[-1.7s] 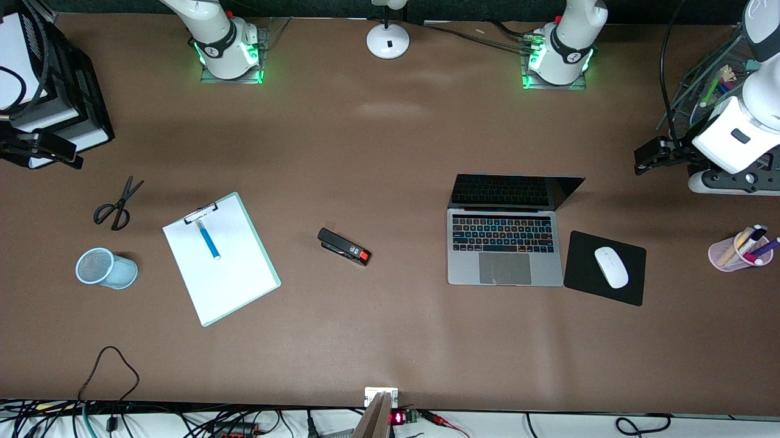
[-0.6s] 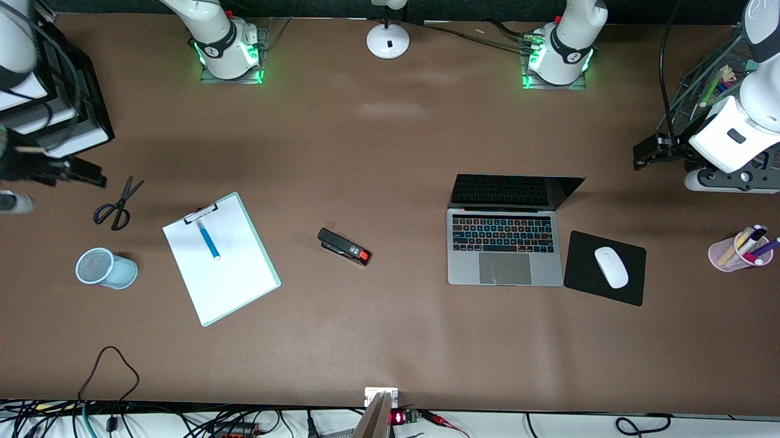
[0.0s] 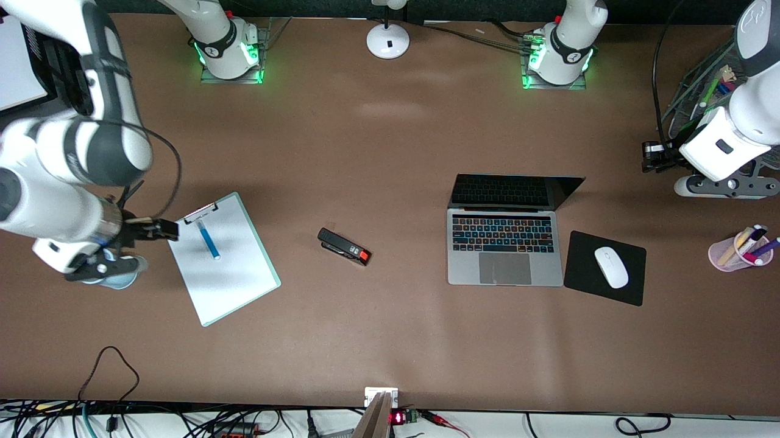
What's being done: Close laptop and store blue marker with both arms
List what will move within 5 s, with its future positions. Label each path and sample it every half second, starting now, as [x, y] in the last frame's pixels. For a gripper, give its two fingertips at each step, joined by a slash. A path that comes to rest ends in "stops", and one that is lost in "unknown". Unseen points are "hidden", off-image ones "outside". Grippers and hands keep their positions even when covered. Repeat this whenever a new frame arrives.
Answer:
silver laptop: [507, 230] [507, 230] [507, 230] [507, 230] [507, 230] [507, 230] [507, 234] [507, 242] stops
robot's left gripper: [642, 168]/[656, 169] [638, 163]/[639, 163] [596, 146]/[596, 146] [551, 136]/[551, 135] [525, 150]/[525, 150] [513, 161]/[513, 161] [515, 179]/[515, 179] [520, 203]/[520, 203] [517, 225]/[517, 225] [517, 242]/[517, 242] [514, 257]/[514, 257]
robot's right gripper: [134, 243]/[174, 237] [162, 259]/[198, 248] [179, 259]/[211, 248] [189, 258]/[217, 244] [193, 259]/[216, 246] [199, 258]/[219, 247] [202, 259]/[218, 250] [204, 259]/[218, 251] stops

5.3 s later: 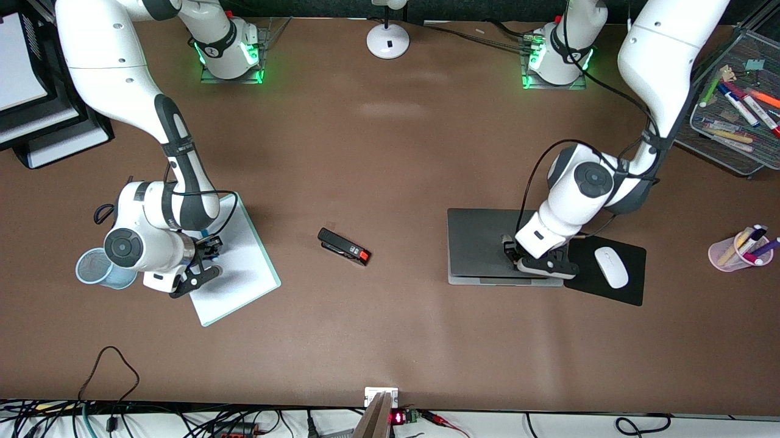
blue marker: [208, 240] [207, 240] [200, 244] [179, 252] [158, 257] [138, 256] [117, 252] [99, 247] [87, 249] [91, 255] [94, 259]
robot's left gripper: [514, 267]/[514, 267] [508, 273]/[509, 273] [509, 276]/[509, 276] [509, 278]/[510, 278] [526, 261]/[527, 261] [529, 230]/[554, 233] [538, 209]/[581, 215] [571, 181]/[617, 189] [626, 156]/[675, 165] [637, 156]/[686, 164] [642, 156]/[691, 163]
robot's right gripper: [210, 256]/[215, 253] [209, 257]/[215, 255] [203, 268]/[209, 265] [186, 269]/[191, 265] [156, 268]/[160, 262] [131, 269]/[135, 262] [112, 253]/[115, 246] [93, 251]/[96, 243] [83, 252]/[86, 245] [92, 256]/[95, 249] [88, 266]/[91, 259]

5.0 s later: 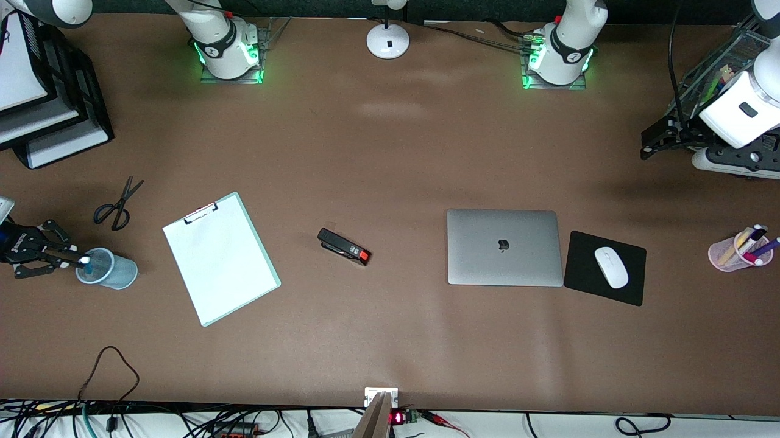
blue marker: [94, 259] [98, 261] [106, 263] [108, 264] stops
robot's right gripper: [88, 266]/[91, 259] [93, 268]/[96, 261] [105, 268]/[108, 262] [104, 266]/[108, 260] [103, 264]/[106, 258] [98, 270]/[106, 253] [75, 274]/[92, 239] [50, 265]/[66, 224] [68, 257]/[83, 212] [118, 245]/[139, 204] [146, 234]/[178, 206]

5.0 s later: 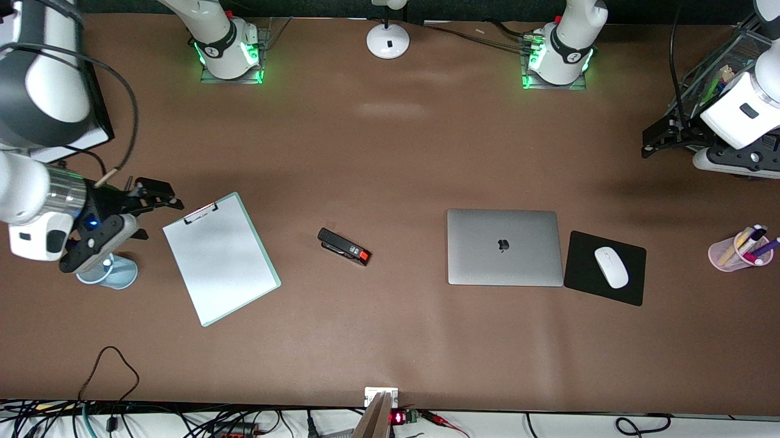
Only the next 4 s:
robot's right gripper: [147, 233]/[180, 206] [138, 213]/[179, 204] [37, 190]/[84, 191] [38, 176]/[86, 178] [40, 155]/[87, 158] [43, 148]/[90, 152] stops

